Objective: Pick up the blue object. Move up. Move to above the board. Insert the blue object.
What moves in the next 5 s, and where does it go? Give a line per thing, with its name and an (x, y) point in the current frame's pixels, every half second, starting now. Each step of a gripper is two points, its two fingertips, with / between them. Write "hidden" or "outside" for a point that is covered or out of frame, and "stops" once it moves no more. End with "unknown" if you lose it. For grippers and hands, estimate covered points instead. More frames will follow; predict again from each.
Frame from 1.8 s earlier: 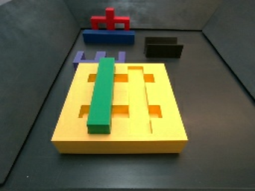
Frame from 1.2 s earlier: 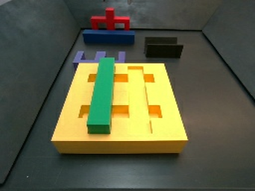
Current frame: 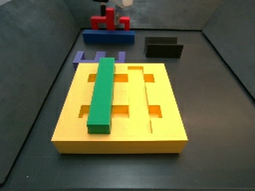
robot gripper: (117, 25)/(103, 16) (112, 27)/(104, 17) (107, 31)/(106, 21) (105, 35)/(106, 25) (104, 39)/(106, 28) (104, 40)/(106, 29) (103, 39)/(105, 29) (103, 39)/(104, 28) (98, 40)/(100, 29) (97, 41)/(99, 30) (96, 42)/(98, 31)

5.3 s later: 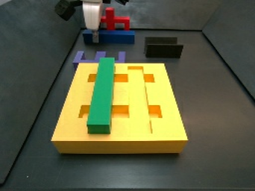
blue rectangular bar: (109, 37) (109, 37) (108, 37) (107, 37) (107, 37) (107, 36) (107, 31) hidden hidden hidden hidden
robot gripper: (96, 42)/(98, 31) (97, 42)/(100, 32) (97, 42)/(99, 33) (98, 41)/(99, 34) (98, 40)/(99, 34) (98, 39)/(99, 33) (97, 34)/(98, 29) outside outside outside outside

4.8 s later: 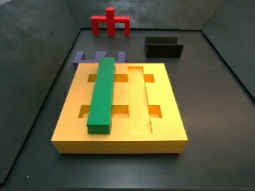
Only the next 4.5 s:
blue rectangular bar: hidden hidden hidden hidden hidden (126, 15) (129, 45) (129, 78) (130, 93) (137, 95)
robot gripper: outside outside outside outside outside outside (145, 53)/(115, 52) (142, 85)/(116, 84) (142, 101)/(118, 100) (149, 103)/(125, 102)

